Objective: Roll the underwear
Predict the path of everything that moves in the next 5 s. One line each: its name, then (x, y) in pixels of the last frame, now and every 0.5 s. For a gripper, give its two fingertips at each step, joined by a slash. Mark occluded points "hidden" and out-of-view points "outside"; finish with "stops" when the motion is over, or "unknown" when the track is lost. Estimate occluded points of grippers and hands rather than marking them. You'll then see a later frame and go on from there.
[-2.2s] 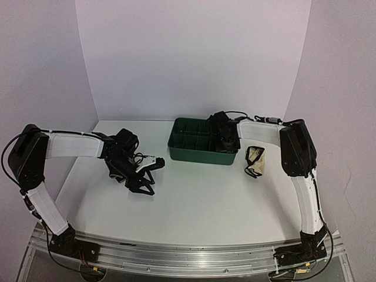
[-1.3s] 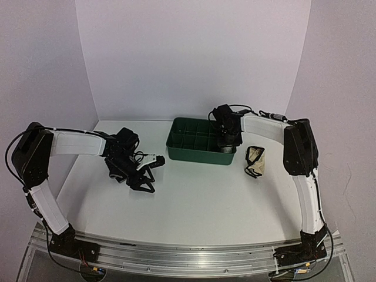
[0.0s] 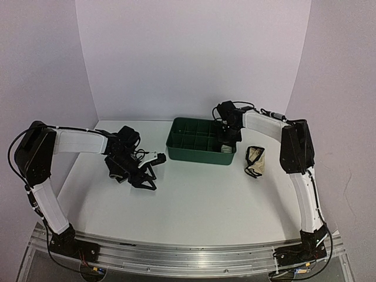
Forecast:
beige underwear with dark trim: (255, 162) (255, 162) (255, 162) (255, 162) (256, 162) (235, 164) (158, 214) (169, 217) (172, 213) (172, 211) (172, 210)
robot's left gripper: (155, 179)/(155, 188) (156, 169)/(157, 186) (147, 157)/(151, 176) (148, 163)/(153, 180) (149, 160)/(155, 177) (145, 154)/(149, 174) (130, 149)/(137, 172) (146, 186)/(146, 203) (156, 215)/(149, 231) (155, 226)/(146, 237) (156, 225)/(153, 230)
robot's right gripper: (223, 142)/(227, 142) (246, 119)/(266, 121) (245, 147)/(260, 145) (248, 150)/(256, 147) (258, 147)/(258, 147) (222, 139)/(222, 139) (157, 180)/(157, 180) (175, 186)/(175, 186) (182, 185)/(197, 184) (169, 225)/(177, 217) (172, 233)/(177, 222)

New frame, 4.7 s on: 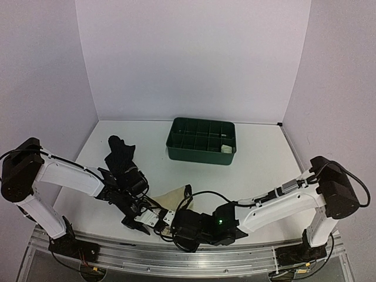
beige underwear with dark trim: (172, 210) (172, 210) (172, 209) (172, 209) (179, 188) (177, 163) (171, 154) (168, 210) (167, 220) (167, 227) (168, 222)
robot's left gripper: (155, 225)/(150, 233) (156, 226)/(154, 229) (155, 225)/(155, 225) (155, 225)/(155, 225) (158, 194)/(157, 194) (159, 153)/(159, 153) (154, 145)/(154, 145) (150, 227)/(149, 227) (152, 243)/(149, 246) (148, 210)/(145, 218) (151, 195)/(151, 202)
robot's right gripper: (177, 236)/(182, 227) (171, 228)/(175, 219) (175, 223)/(179, 216) (180, 221)/(180, 221) (194, 167)/(194, 167) (201, 137)/(201, 137) (203, 148)/(203, 148) (208, 208)/(209, 208) (216, 218)/(222, 220) (199, 204)/(201, 204) (195, 224)/(195, 224)

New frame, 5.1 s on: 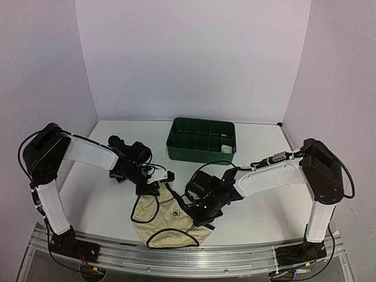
beige underwear with dark trim: (168, 219) (171, 205) (172, 204) (172, 204) (172, 203) (174, 205) (177, 214) (175, 214) (176, 209) (177, 205) (178, 202)
robot's left gripper: (158, 188)/(158, 195) (172, 170)/(172, 179) (159, 176)/(152, 193) (149, 212)/(143, 225) (148, 214)/(144, 223) (146, 217)/(146, 218) (145, 225)/(144, 226) (145, 211)/(144, 212) (144, 208)/(144, 208) (147, 203)/(147, 203) (147, 199)/(147, 199)
robot's right gripper: (195, 223)/(195, 223) (190, 214)/(190, 214) (203, 225)/(204, 213) (211, 234)/(207, 225) (204, 224)/(204, 224) (207, 229)/(207, 229) (201, 242)/(200, 242) (196, 203)/(196, 203) (201, 193)/(201, 193) (203, 193)/(203, 193) (204, 189)/(206, 189)

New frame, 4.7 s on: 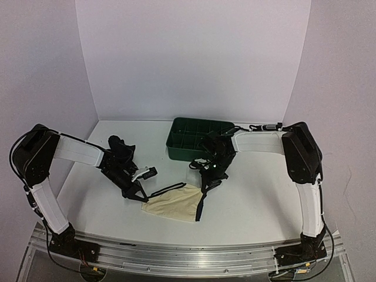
beige underwear with dark trim: (177, 203) (178, 202) (178, 201) (178, 201) (178, 200) (178, 197) (178, 195) (177, 194) (177, 195) (176, 204) (175, 211)
robot's left gripper: (147, 200)/(147, 200) (147, 199)/(147, 199) (147, 198)/(147, 198) (147, 198)/(147, 198) (147, 194)/(147, 195) (146, 192)/(146, 193) (147, 190)/(149, 190) (145, 180)/(151, 183) (151, 175)/(157, 179) (151, 185)/(153, 186) (147, 198)/(150, 201)
robot's right gripper: (203, 191)/(203, 191) (202, 189)/(209, 187) (189, 181)/(194, 178) (190, 186)/(191, 185) (191, 180)/(192, 180) (190, 178)/(191, 178) (191, 179)/(197, 175) (196, 181)/(202, 178) (193, 174)/(198, 173) (189, 197)/(192, 196) (187, 212)/(191, 211)

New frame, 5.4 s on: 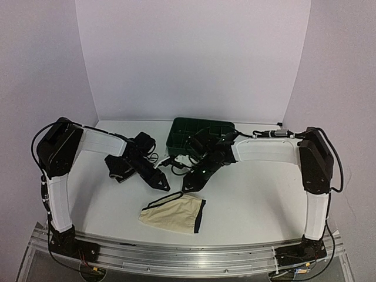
beige underwear with dark trim: (176, 213) (176, 213) (176, 213) (176, 213) (177, 212) (178, 210) (180, 208) stops
robot's left gripper: (165, 186)/(169, 189) (167, 195)/(170, 198) (169, 197)/(171, 198) (169, 199)/(170, 199) (170, 199)/(170, 199) (170, 199)/(170, 199) (169, 199)/(170, 199) (166, 189)/(172, 194) (175, 183)/(182, 189) (178, 185)/(184, 190) (181, 193)/(181, 193)
robot's right gripper: (183, 191)/(186, 187) (184, 194)/(186, 189) (187, 198)/(187, 197) (187, 197)/(188, 196) (187, 193)/(187, 193) (187, 188)/(187, 188) (185, 188)/(188, 185) (183, 172)/(189, 167) (194, 197)/(194, 197) (195, 211)/(195, 211) (195, 211)/(195, 211)

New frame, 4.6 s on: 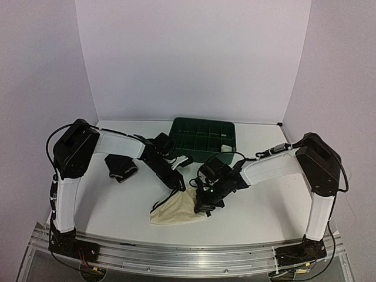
beige underwear with dark trim: (181, 207) (180, 206) (181, 209) (183, 208) (183, 209) (183, 212) (183, 214) (183, 214) (183, 216) (184, 214) (184, 213)
robot's left gripper: (179, 186)/(184, 191) (180, 192)/(181, 192) (180, 195)/(180, 196) (187, 194)/(187, 194) (183, 197)/(183, 198) (181, 200)/(181, 201) (183, 199)/(183, 200) (183, 199)/(182, 200) (184, 193)/(179, 206) (170, 190)/(170, 209) (165, 200)/(169, 213)
robot's right gripper: (195, 211)/(195, 211) (195, 211)/(195, 211) (196, 207)/(196, 207) (199, 200)/(201, 201) (201, 175)/(210, 184) (198, 176)/(208, 187) (188, 189)/(197, 198) (193, 194)/(193, 194) (197, 199)/(197, 199) (197, 199)/(197, 199) (198, 195)/(198, 195)

